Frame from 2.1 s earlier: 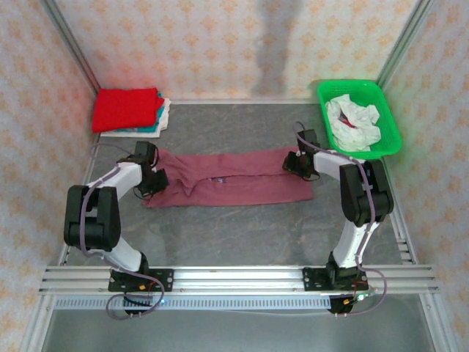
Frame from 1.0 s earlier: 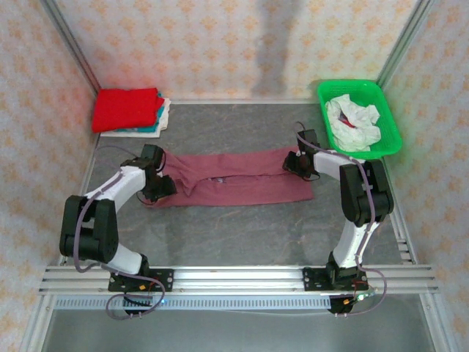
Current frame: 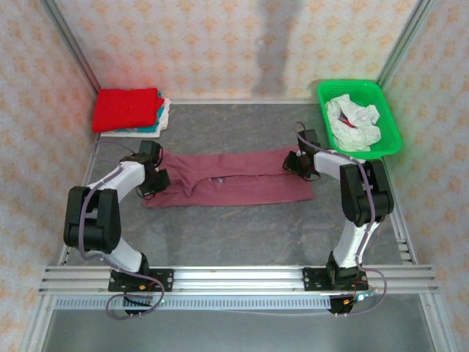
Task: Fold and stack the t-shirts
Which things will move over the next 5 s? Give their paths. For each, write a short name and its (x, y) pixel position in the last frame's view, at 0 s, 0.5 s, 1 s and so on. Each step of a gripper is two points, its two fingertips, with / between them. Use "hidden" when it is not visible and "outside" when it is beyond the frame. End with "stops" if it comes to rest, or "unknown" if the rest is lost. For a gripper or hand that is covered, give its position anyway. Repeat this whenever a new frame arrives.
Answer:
maroon t-shirt: (227, 179) (227, 179) (226, 180) (226, 180) (226, 180) (226, 180) (226, 180) (226, 180) (228, 177) (230, 182) (230, 191)
robot's left gripper: (161, 188)/(161, 188) (157, 182)/(157, 182) (152, 200)/(158, 198) (174, 184)/(181, 183) (184, 190)/(191, 190) (185, 186)/(185, 186) (182, 180)/(191, 180) (168, 177)/(174, 175) (172, 170)/(176, 168) (188, 147)/(192, 146) (219, 127)/(224, 126)
robot's right gripper: (286, 167)/(292, 170) (286, 167)/(292, 170) (286, 167)/(292, 170) (286, 167)/(292, 170) (286, 167)/(292, 170) (286, 167)/(292, 170) (286, 167)/(292, 170) (289, 171)/(296, 173) (286, 154)/(294, 156) (289, 173)/(296, 175) (266, 208)/(274, 210)

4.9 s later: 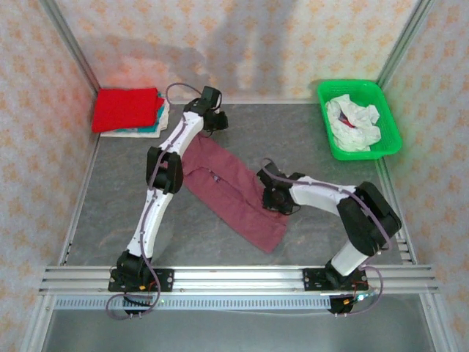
maroon t-shirt: (231, 190) (227, 190) (224, 186) (236, 179) (247, 175) (247, 175) (246, 175) (242, 169) (237, 163) stops
robot's left gripper: (219, 125)/(223, 125) (190, 125)/(196, 123) (182, 149)/(186, 147) (212, 129)/(216, 127) (229, 115)/(235, 113) (223, 129)/(223, 129) (222, 145)/(222, 145) (219, 134)/(219, 134) (214, 135)/(218, 134) (177, 146)/(197, 139) (192, 216)/(203, 213)
robot's right gripper: (269, 205)/(277, 206) (270, 181)/(282, 185) (262, 159)/(273, 162) (283, 157)/(293, 162) (268, 162)/(278, 166) (260, 162)/(261, 162) (259, 159)/(259, 159) (254, 154)/(254, 154) (253, 149)/(257, 151) (267, 159)/(282, 165) (267, 207)/(278, 210)

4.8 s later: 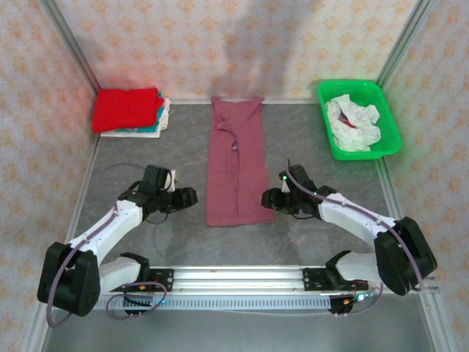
robot's left gripper: (184, 203)/(196, 199) (197, 219)/(206, 217) (205, 220)/(213, 218) (206, 221)/(212, 220) (207, 221)/(209, 221) (209, 220)/(209, 220) (209, 220)/(209, 220) (209, 220)/(209, 220) (207, 217)/(207, 217) (204, 227)/(204, 227) (204, 233)/(204, 233)
robot's right gripper: (263, 201)/(275, 204) (268, 208)/(279, 211) (270, 211)/(281, 214) (271, 210)/(281, 213) (266, 211)/(276, 214) (268, 212)/(274, 215) (258, 216)/(264, 218) (258, 214)/(264, 217) (263, 215)/(263, 215) (267, 226)/(267, 226) (269, 230)/(269, 230)

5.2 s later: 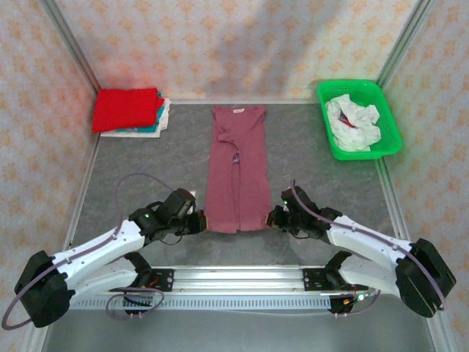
maroon t-shirt: (238, 171) (239, 156) (240, 154) (240, 152) (240, 150) (241, 148) (241, 147) (238, 153) (235, 161) stops
robot's left gripper: (205, 223)/(205, 223) (204, 193)/(204, 193) (208, 179)/(208, 179) (209, 169)/(209, 169) (211, 161)/(211, 161) (210, 138)/(220, 137) (211, 152)/(217, 152) (219, 177)/(222, 177) (207, 193)/(212, 192) (203, 196)/(211, 194) (207, 200)/(211, 199)
robot's right gripper: (268, 221)/(268, 221) (271, 190)/(271, 190) (271, 179)/(271, 179) (269, 171)/(269, 171) (267, 161)/(267, 161) (260, 135)/(268, 138) (263, 157)/(267, 158) (259, 179)/(262, 180) (258, 189)/(262, 191) (260, 183)/(265, 185) (260, 182)/(266, 184)

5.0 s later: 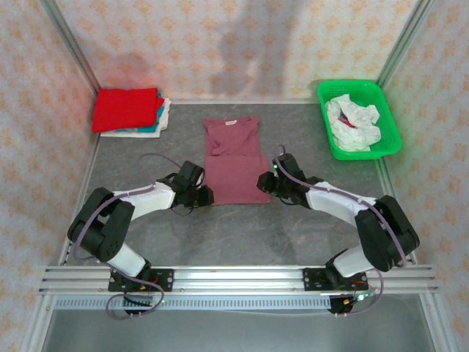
maroon t-shirt: (235, 162) (235, 162) (235, 162) (235, 169) (233, 182) (233, 175) (231, 166) (231, 161) (230, 155) (228, 150) (226, 154)
robot's left gripper: (207, 200)/(211, 199) (209, 200)/(209, 199) (209, 199)/(209, 199) (206, 196)/(206, 196) (201, 221)/(201, 221) (201, 206)/(201, 206) (199, 170)/(199, 170) (198, 151)/(198, 151) (199, 143)/(199, 143) (190, 112)/(204, 110) (204, 146)/(212, 145)
robot's right gripper: (260, 182)/(266, 185) (266, 191)/(274, 194) (263, 198)/(268, 200) (263, 195)/(263, 195) (266, 222)/(266, 222) (268, 202)/(268, 202) (266, 170)/(266, 170) (264, 149)/(264, 149) (264, 142)/(264, 142) (258, 115)/(268, 118) (238, 154)/(241, 155)

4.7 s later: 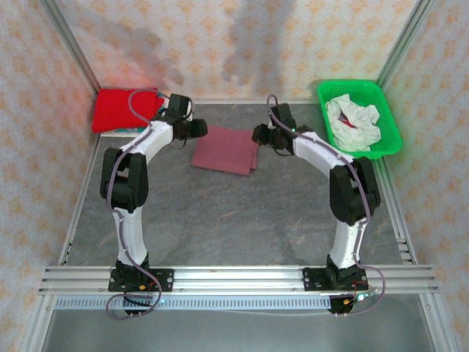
maroon t-shirt: (226, 150) (226, 156) (225, 163) (226, 168) (230, 168) (234, 167) (218, 143) (195, 116) (167, 98) (143, 86) (131, 98)
robot's left gripper: (192, 132)/(204, 129) (204, 154)/(212, 152) (201, 177)/(213, 174) (188, 167)/(204, 160) (193, 169)/(204, 165) (216, 166)/(219, 165) (202, 158)/(202, 158) (191, 106)/(191, 106) (156, 88)/(157, 88) (129, 75)/(129, 75) (101, 92)/(115, 93)
robot's right gripper: (256, 136)/(264, 138) (240, 160)/(243, 161) (247, 173)/(250, 174) (249, 148)/(261, 154) (243, 158)/(255, 163) (243, 159)/(253, 165) (246, 155)/(259, 162) (246, 145)/(260, 150) (246, 148)/(262, 152) (252, 156)/(269, 161) (252, 148)/(270, 152)

